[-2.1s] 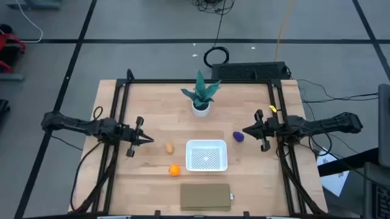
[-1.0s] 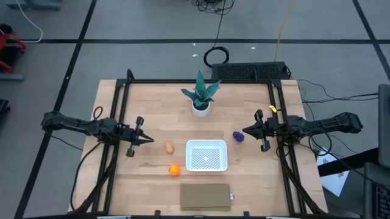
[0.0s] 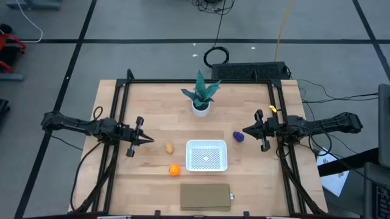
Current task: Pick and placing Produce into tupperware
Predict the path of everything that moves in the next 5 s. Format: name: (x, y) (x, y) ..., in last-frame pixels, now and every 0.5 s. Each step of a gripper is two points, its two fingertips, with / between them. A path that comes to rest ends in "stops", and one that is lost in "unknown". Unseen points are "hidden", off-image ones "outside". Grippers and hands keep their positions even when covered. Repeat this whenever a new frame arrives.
robot's left gripper: (154, 141)/(154, 142) (154, 141)/(154, 142) (154, 141)/(154, 142) (154, 141)/(154, 142) (153, 139)/(153, 140) (154, 134)/(154, 135) (155, 132)/(155, 132) (153, 126)/(153, 126) (160, 119)/(160, 119) (175, 122)/(175, 122) (176, 122)/(176, 122)

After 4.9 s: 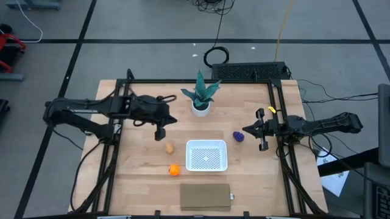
robot's left gripper: (177, 121)/(177, 121) (171, 134)/(171, 134) (168, 139)/(168, 139) (168, 136)/(168, 136) (171, 134)/(168, 138) (175, 134)/(167, 143) (176, 140)/(166, 149) (172, 142)/(163, 149) (175, 144)/(165, 150) stops

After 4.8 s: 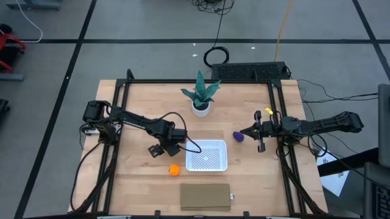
tan potato: hidden hidden hidden hidden hidden hidden hidden hidden (185, 138) (192, 142) (201, 146)
robot's left gripper: (174, 145)/(165, 151) (175, 146)/(167, 152) (175, 146)/(167, 152) (174, 146)/(168, 152) (175, 143)/(169, 149) (177, 135)/(173, 142) (176, 130)/(172, 137) (179, 126)/(175, 134) (185, 128)/(183, 136) (197, 140)/(194, 148) (209, 141)/(207, 149)

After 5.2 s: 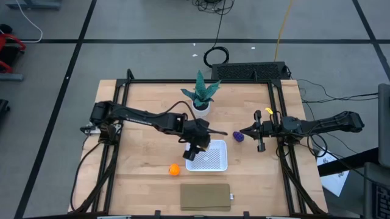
robot's left gripper: (209, 143)/(206, 151) (210, 150)/(206, 158) (207, 150)/(202, 157) (212, 148)/(207, 155) (209, 153)/(203, 158) (207, 153)/(201, 159) (205, 153)/(200, 159) (206, 153)/(200, 159) (206, 153)/(199, 159) (209, 149)/(202, 157) (207, 149)/(205, 153)

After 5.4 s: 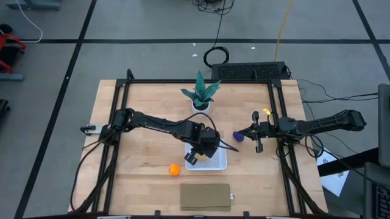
robot's left gripper: (206, 150)/(206, 150) (202, 131)/(202, 131) (187, 111)/(187, 111) (170, 112)/(170, 112) (160, 122)/(160, 122) (157, 126)/(157, 126) (158, 129)/(158, 129) stops
robot's right gripper: (238, 132)/(238, 132) (238, 132)/(238, 132) (238, 132)/(238, 132) (238, 132)/(238, 132) (238, 132)/(238, 132) (238, 132)/(238, 132) (237, 131)/(237, 131) (237, 124)/(237, 124) (240, 117)/(240, 117) (238, 115)/(238, 115) (242, 119)/(242, 119)

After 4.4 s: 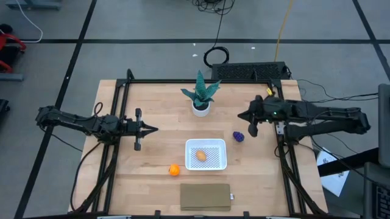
robot's right gripper: (238, 115)/(238, 115) (241, 117)/(241, 117) (242, 123)/(242, 123) (242, 122)/(242, 122) (242, 123)/(242, 123) (241, 124)/(242, 121) (241, 126)/(243, 120) (240, 133)/(243, 125) (238, 138)/(242, 129) stops

